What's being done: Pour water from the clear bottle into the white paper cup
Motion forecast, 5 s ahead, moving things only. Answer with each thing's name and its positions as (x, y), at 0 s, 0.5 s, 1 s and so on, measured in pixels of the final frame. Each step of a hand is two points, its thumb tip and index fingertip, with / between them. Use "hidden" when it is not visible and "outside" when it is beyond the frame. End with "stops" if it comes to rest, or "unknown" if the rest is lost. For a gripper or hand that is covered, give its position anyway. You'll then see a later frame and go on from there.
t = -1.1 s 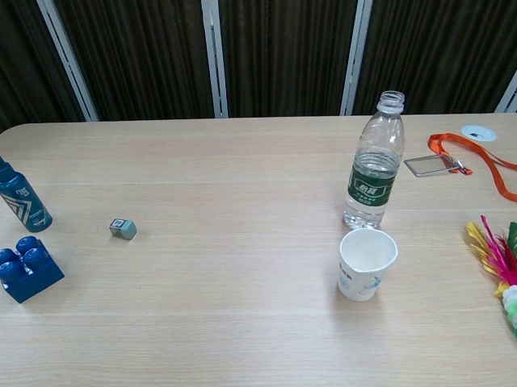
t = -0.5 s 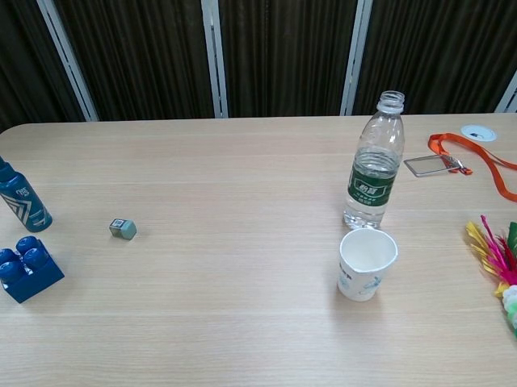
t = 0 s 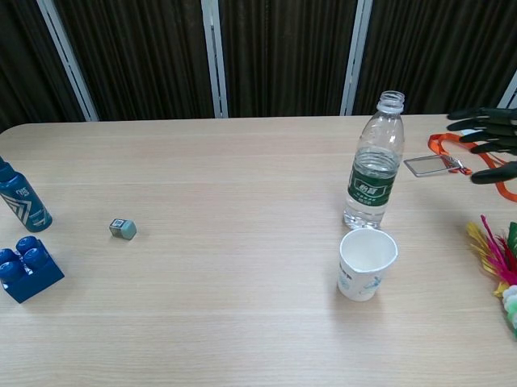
clear water bottle with green label: (375, 165) (375, 165) (373, 165) (374, 159) (383, 145) (443, 128) (478, 158) (470, 189) (462, 199) stops
right robot hand: (471, 178)/(447, 116) (391, 190)/(377, 133) (359, 188)/(356, 134) (345, 175)/(348, 135) (354, 152)/(355, 135) (409, 144)/(407, 125) (446, 187)/(437, 145) (451, 219)/(435, 163) (451, 227)/(430, 175) (453, 227)/(431, 176) (460, 225)/(434, 173)

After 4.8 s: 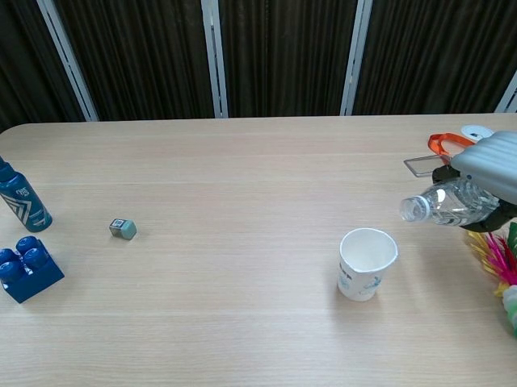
clear water bottle with green label: (459, 201) (460, 198) (459, 197) (456, 196) (456, 162) (424, 135) (413, 142) (408, 156) (412, 169) (423, 176) (429, 178)
right robot hand: (457, 226)/(433, 175) (462, 223)/(434, 172) (460, 222)/(433, 171) (454, 221)/(431, 169) (431, 189)/(426, 131) (392, 152)/(391, 134) (381, 153)/(382, 138) (377, 163)/(376, 147) (380, 182)/(379, 137) (395, 189)/(396, 127) (433, 204)/(420, 129)

